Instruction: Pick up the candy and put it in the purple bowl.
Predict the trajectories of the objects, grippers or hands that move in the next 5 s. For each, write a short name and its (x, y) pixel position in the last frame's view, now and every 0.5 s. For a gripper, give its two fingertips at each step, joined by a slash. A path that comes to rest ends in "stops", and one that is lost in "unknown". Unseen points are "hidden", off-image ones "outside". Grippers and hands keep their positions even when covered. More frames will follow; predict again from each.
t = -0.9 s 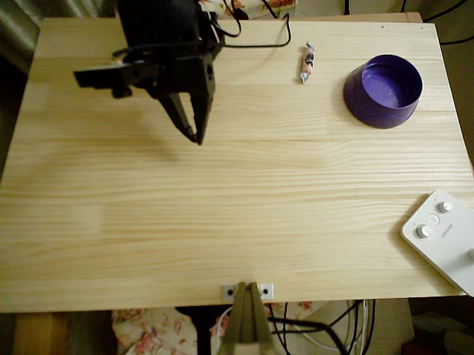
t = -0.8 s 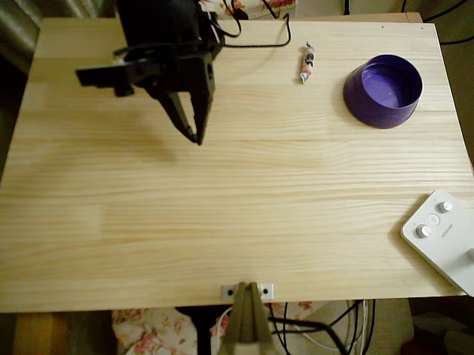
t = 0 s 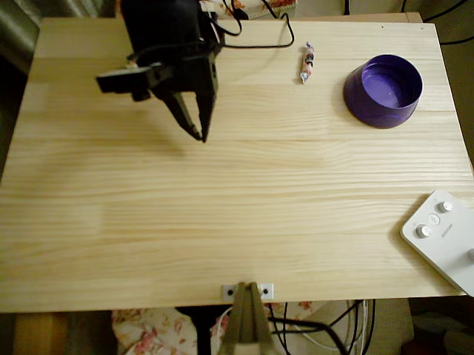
gripper: (204, 141)/(203, 141) (200, 126)/(199, 126) (208, 88)/(207, 88) (252, 59)/(251, 59) (299, 56)/(297, 56) (312, 52)/(300, 52) (321, 51)/(308, 52) (324, 51)/(311, 53) (319, 58)/(307, 59) (316, 64)/(308, 65) (306, 59)/(298, 59)

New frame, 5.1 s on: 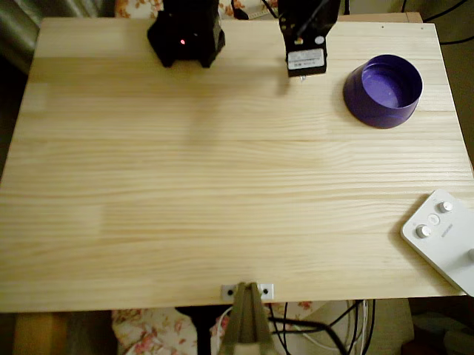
wrapped candy: (301, 60) (332, 62) (370, 59) (413, 47) (429, 47) (414, 64) (398, 81) (389, 91) stops
gripper: (307, 58)/(299, 58) (328, 64)/(320, 67) (370, 53)/(362, 60) (407, 49)/(402, 58) (422, 47)/(417, 56) (407, 59)/(400, 71) (416, 48)/(404, 69) (387, 76)/(387, 77) (340, 111)/(339, 111) (231, 134)/(230, 134) (192, 145)/(191, 145)

